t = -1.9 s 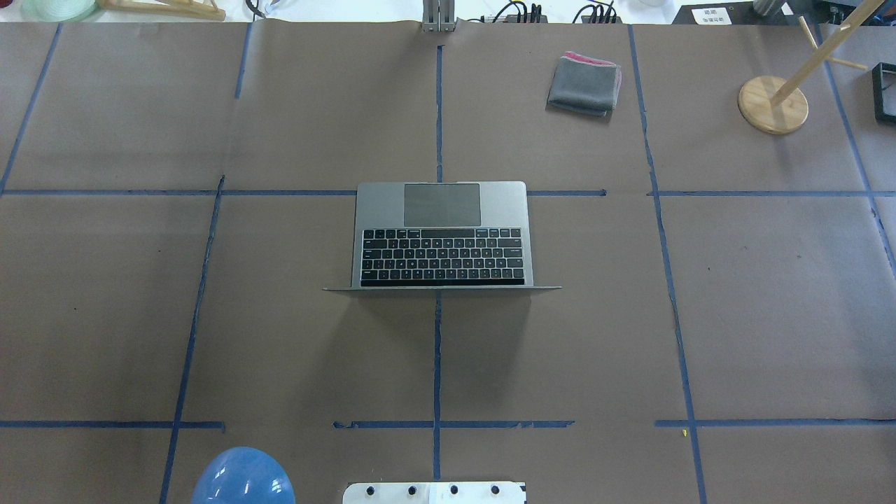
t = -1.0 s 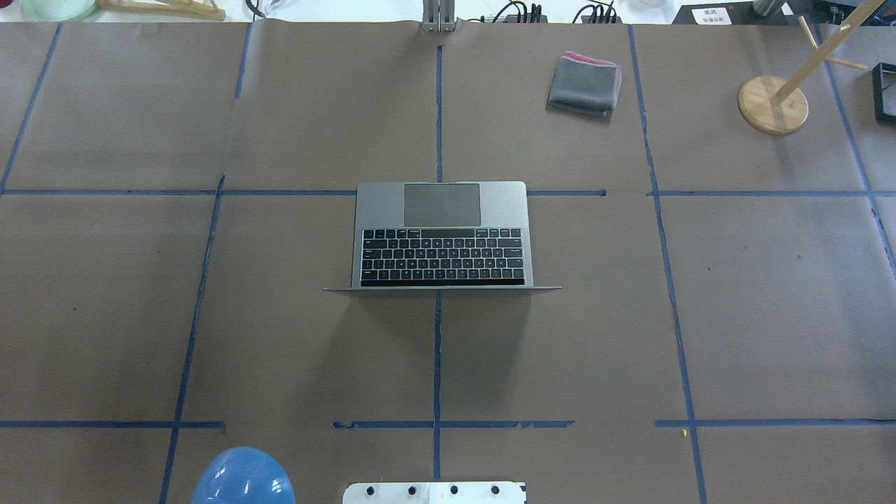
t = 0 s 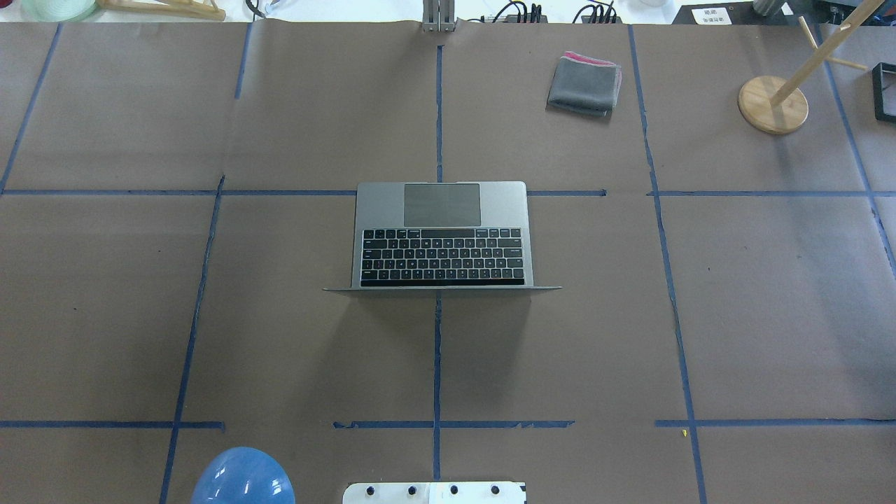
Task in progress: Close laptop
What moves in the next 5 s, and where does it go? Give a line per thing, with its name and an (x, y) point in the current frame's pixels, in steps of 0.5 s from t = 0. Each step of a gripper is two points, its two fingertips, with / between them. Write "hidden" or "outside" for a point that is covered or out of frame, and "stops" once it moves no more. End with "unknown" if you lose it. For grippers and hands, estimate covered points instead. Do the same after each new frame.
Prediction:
robot's left gripper: outside outside (127, 191)/(188, 175) (268, 263)/(319, 251) (344, 311)/(346, 311) (381, 333)/(381, 333) (387, 338)/(387, 338) (384, 301)/(385, 301) (382, 240)/(382, 240) (386, 218)/(386, 218) (390, 211)/(390, 211)
robot's right gripper: outside outside (800, 190)/(853, 200) (625, 272)/(658, 279) (565, 342)/(565, 342) (523, 346)/(523, 346) (509, 320)/(509, 320) (508, 289)/(508, 289) (504, 250)/(504, 250) (499, 215)/(499, 215) (479, 198)/(479, 198)

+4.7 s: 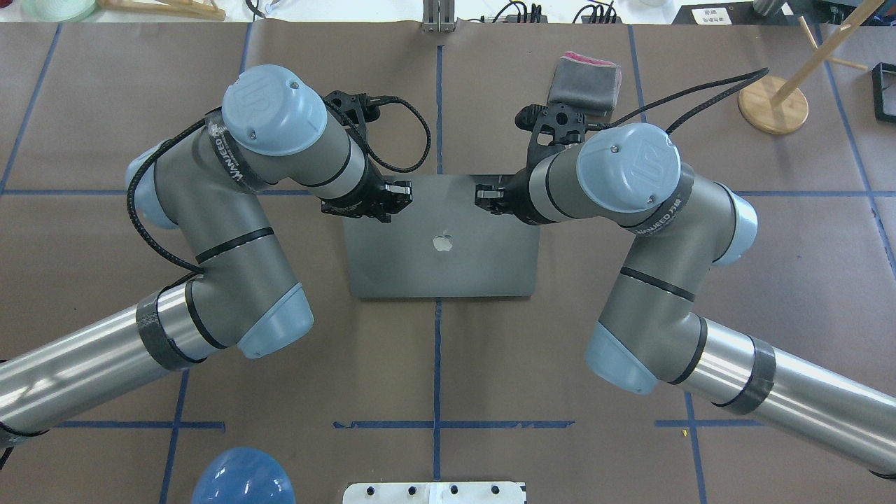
robot's left gripper: (387, 216)/(387, 216) (392, 208)/(393, 208) (390, 196)/(390, 196) (384, 197)/(385, 197) (381, 188)/(383, 188) (298, 155)/(334, 147) (115, 131)/(172, 135) outside outside outside outside
robot's right gripper: (493, 207)/(493, 207) (475, 194)/(475, 194) (490, 178)/(490, 178) (511, 151)/(511, 151) (521, 137)/(522, 137) (584, 122)/(628, 133) (746, 146)/(803, 135) outside outside outside outside

